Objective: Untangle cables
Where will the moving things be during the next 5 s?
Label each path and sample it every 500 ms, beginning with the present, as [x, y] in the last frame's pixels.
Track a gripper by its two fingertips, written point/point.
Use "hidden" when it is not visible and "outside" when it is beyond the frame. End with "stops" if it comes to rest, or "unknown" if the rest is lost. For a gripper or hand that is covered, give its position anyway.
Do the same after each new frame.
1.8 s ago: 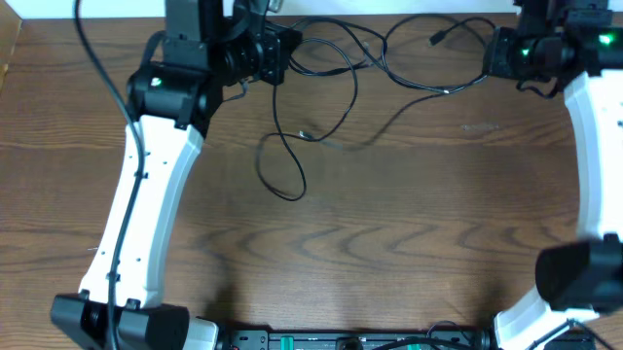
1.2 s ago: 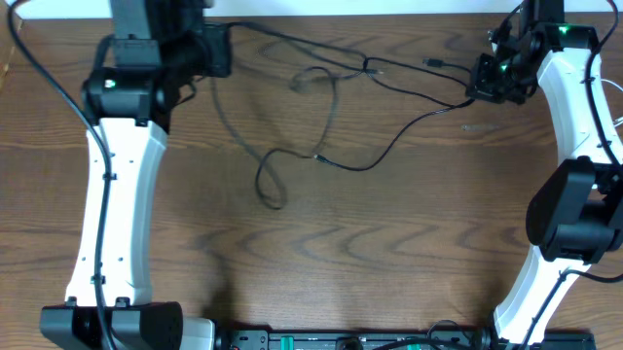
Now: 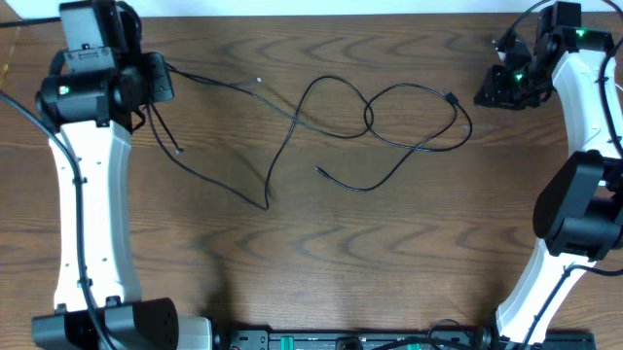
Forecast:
long black USB cable: [251, 126] [247, 117] [243, 107] [244, 108] [265, 137] [268, 165] [269, 167] [281, 157] [294, 148] stops
short black cable: [409, 139] [398, 140] [388, 141] [382, 141] [379, 141] [398, 109] hidden hidden hidden [595, 96] [593, 102]
robot's left gripper: [149, 77]/[151, 77] [168, 27]/[170, 27] [140, 24]/[143, 24] [147, 36]/[149, 35] [215, 84]/[217, 83] [240, 134]/[241, 133] [247, 158]/[249, 157] stops
robot's right gripper: [474, 100]/[486, 102] [426, 94]/[447, 93] [421, 109]/[443, 114] [402, 123]/[420, 127] [405, 121]/[413, 122] [418, 69]/[418, 69] outside outside outside outside outside

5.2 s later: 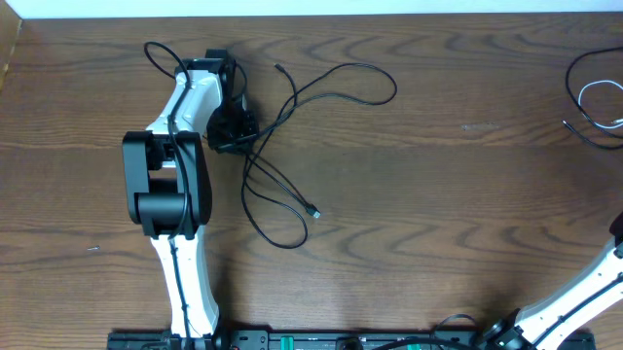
long black USB cable: [297, 146] [292, 139] [307, 140] [298, 147] [297, 155] [297, 160] [297, 160] [297, 160] [298, 159] [327, 133] [440, 65]
robot's left gripper: [248, 152]/[249, 152] [262, 98]/[263, 98] [341, 117]/[343, 117] [266, 128]/[277, 126] [222, 137]/[266, 124] [116, 145]/[158, 112] [101, 151]/[140, 116] stops
robot's right gripper: outside [616, 5]/outside [566, 13]/[611, 30] [527, 14]/[573, 26] [439, 29]/[484, 28] [338, 128]/[375, 116] [284, 194]/[313, 172] [274, 213]/[289, 195] [264, 207]/[282, 189] [302, 159]/[302, 159] outside

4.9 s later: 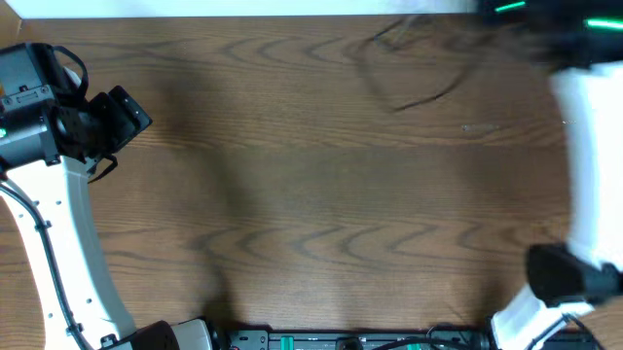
long black USB cable: [421, 58] [517, 92] [591, 119] [579, 122] [574, 148] stops
robot's left gripper: [100, 149]/[140, 115] [100, 147]/[140, 113] [108, 140]/[149, 107] [125, 129]/[167, 99] [135, 125]/[178, 98] [164, 105]/[209, 97] [169, 103]/[213, 98] stops
robot's right gripper: outside outside outside outside outside [509, 43]/[557, 43] [451, 54]/[505, 46] [467, 61]/[526, 62] [472, 52]/[534, 41] [478, 84]/[544, 65] [470, 163]/[533, 149]

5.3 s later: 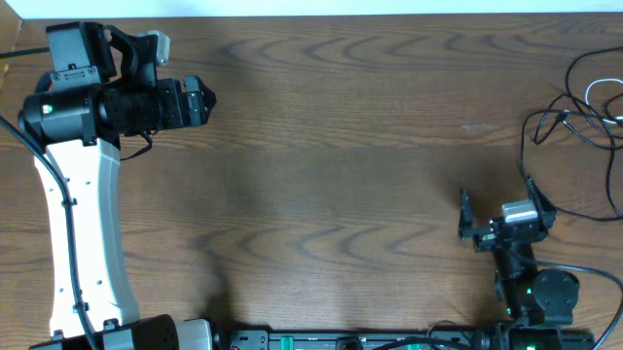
robot's left gripper: [169, 103]/[214, 98] [169, 103]/[214, 98] [169, 103]/[214, 98] [169, 103]/[213, 98] [166, 96]/[213, 93] [183, 103]/[234, 113] [183, 174]/[231, 180] [189, 195]/[236, 200] stops
robot's right gripper: [463, 189]/[523, 178] [457, 200]/[514, 189] stops

